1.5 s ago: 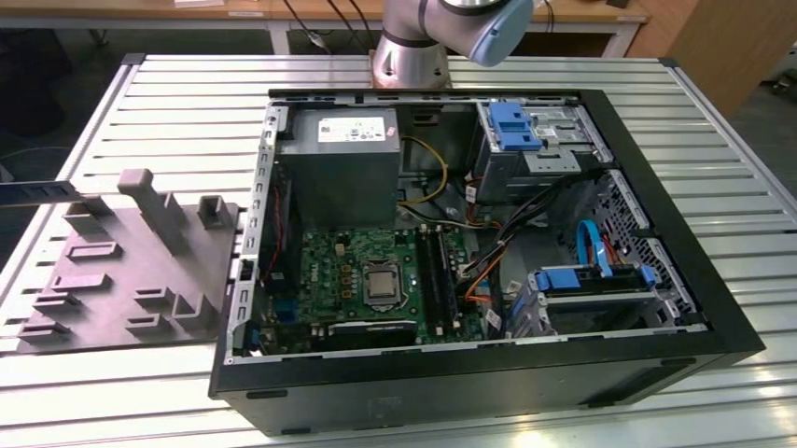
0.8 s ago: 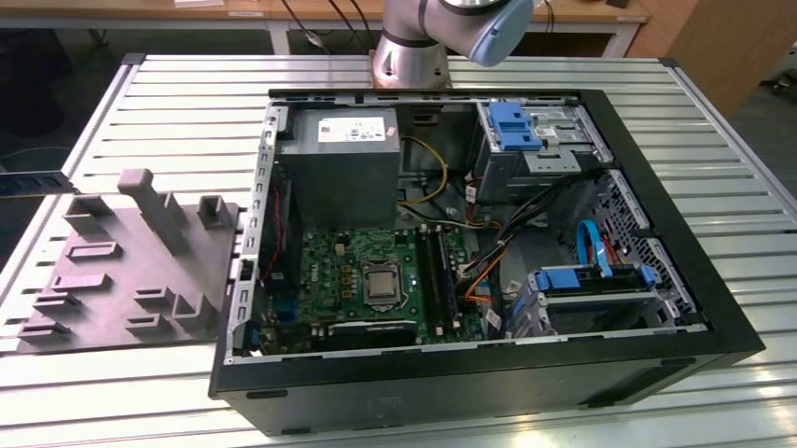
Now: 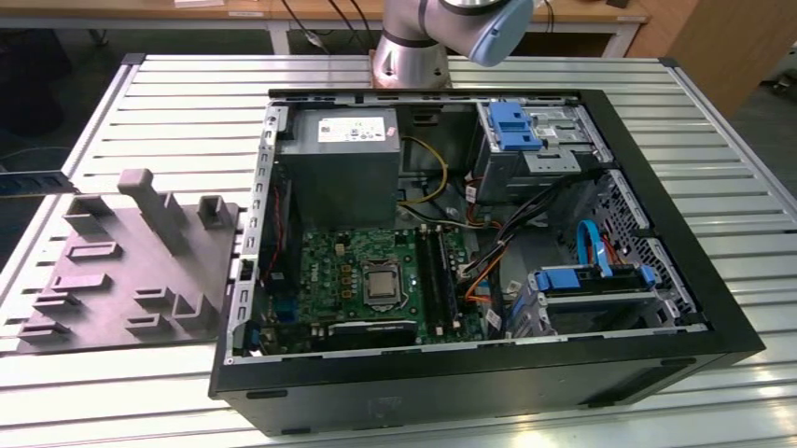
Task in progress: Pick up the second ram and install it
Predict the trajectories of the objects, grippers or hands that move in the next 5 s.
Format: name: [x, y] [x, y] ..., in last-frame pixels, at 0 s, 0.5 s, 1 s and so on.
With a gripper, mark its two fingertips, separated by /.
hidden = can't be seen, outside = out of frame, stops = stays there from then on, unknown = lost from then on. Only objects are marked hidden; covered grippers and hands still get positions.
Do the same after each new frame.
blue RAM stick: [0, 185] [12, 185] [24, 185] [36, 184] [51, 184] [77, 183] [102, 183] [126, 182] [150, 181] [173, 180] [200, 179]
gripper: outside outside outside [15, 183]/[14, 185] [39, 182]/[38, 184] [64, 182]/[63, 184] [94, 181]/[93, 183] [118, 180]/[118, 182] [143, 179]/[142, 181] [167, 179]/[166, 181] [193, 178]/[192, 180]

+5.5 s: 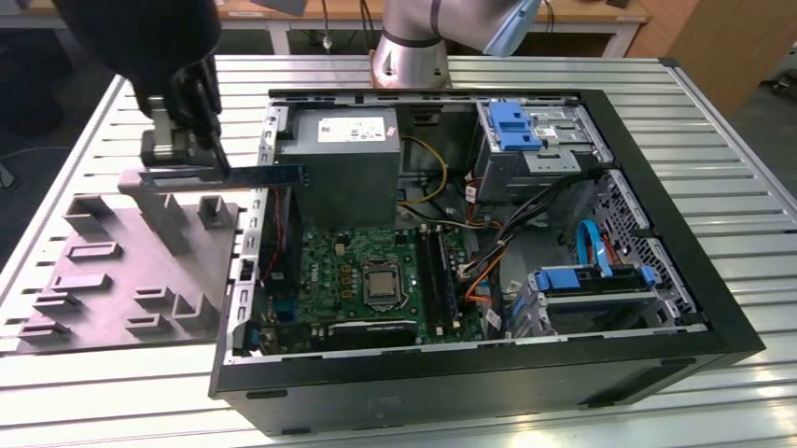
blue RAM stick: [224, 178] [255, 178] [282, 177] [305, 176] [331, 175] [359, 175] [384, 174] [404, 173] [410, 173] stops
gripper: [220, 177]/[220, 179] [248, 176]/[248, 178] [274, 175]/[274, 177] [301, 175]/[301, 177] [327, 174]/[327, 176] [353, 173]/[353, 175] [379, 172]/[379, 174] [402, 171]/[402, 173] stops

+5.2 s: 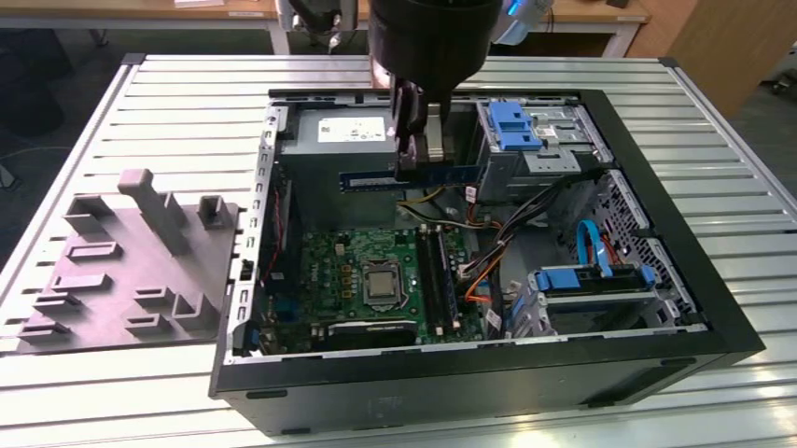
blue RAM stick: [411, 178] [411, 181] [411, 185] [413, 187] [414, 189] [416, 192] [417, 194] [417, 197] [417, 201] stops
gripper: [406, 177]/[406, 179] [406, 180]/[406, 182] [406, 182]/[407, 184] [408, 185]/[408, 187] [409, 188]/[409, 190] [411, 190]/[411, 192] [412, 192]/[413, 194] [413, 195]/[413, 197] [412, 199]/[413, 201] [412, 203]/[412, 205] [412, 206]/[412, 208]

